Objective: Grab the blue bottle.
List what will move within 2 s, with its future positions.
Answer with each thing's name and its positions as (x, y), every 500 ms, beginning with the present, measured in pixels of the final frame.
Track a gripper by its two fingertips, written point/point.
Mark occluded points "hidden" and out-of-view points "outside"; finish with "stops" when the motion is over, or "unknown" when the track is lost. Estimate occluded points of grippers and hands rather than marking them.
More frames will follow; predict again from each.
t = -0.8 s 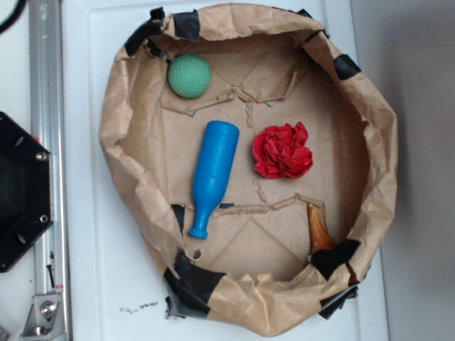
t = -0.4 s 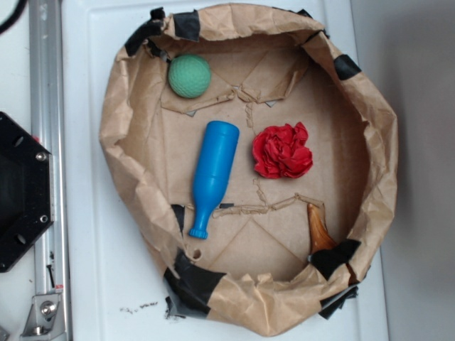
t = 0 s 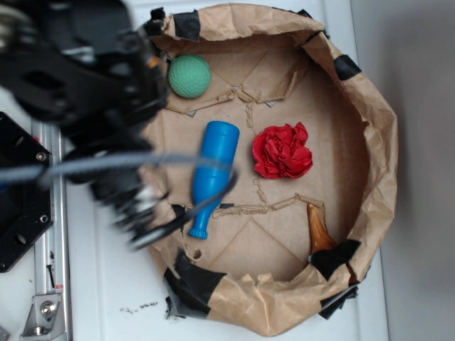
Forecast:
blue plastic bottle: (214, 175) (216, 176) (224, 176) (232, 177) (247, 163)
crumpled red paper: (282, 151) (285, 151) (299, 151) (309, 151) (314, 130)
black robot gripper: (144, 205)/(134, 139) (217, 180)/(199, 120) (241, 191)/(229, 136) (250, 198)/(247, 142) (261, 187)/(264, 128)

